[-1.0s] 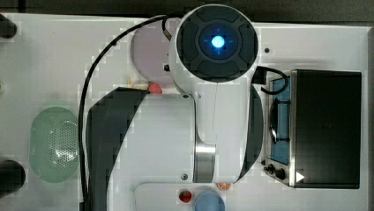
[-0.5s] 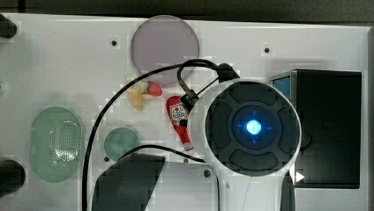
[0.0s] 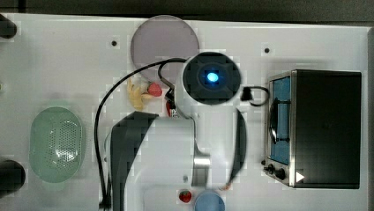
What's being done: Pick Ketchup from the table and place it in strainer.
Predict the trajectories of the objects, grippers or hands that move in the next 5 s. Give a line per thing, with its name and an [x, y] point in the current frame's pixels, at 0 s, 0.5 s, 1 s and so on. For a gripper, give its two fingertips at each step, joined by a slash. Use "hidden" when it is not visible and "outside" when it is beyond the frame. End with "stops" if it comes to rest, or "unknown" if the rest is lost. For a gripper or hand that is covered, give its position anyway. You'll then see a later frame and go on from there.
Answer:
red ketchup bottle: [179, 121] hidden [179, 121] [179, 121] [185, 117] [185, 106] [143, 115] [101, 125] [60, 135] [63, 141] [64, 144]
gripper: [207, 124]/[178, 105] [194, 126]/[168, 125] [195, 114]/[169, 117] [193, 124]/[170, 126] [189, 126]/[173, 127] [190, 114]/[171, 115] [156, 105]/[132, 105] [94, 132]/[71, 132] [57, 149]/[33, 147] [72, 146]/[43, 141] [95, 138]/[66, 128]

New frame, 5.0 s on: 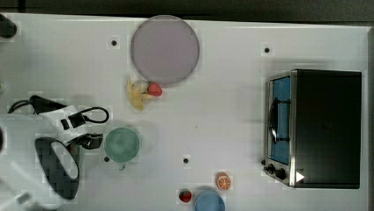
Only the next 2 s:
gripper: [96, 137]/[66, 127] [147, 122]/[114, 94] [250, 131]/[230, 92] [235, 137]/[214, 101] [210, 137]/[185, 103]

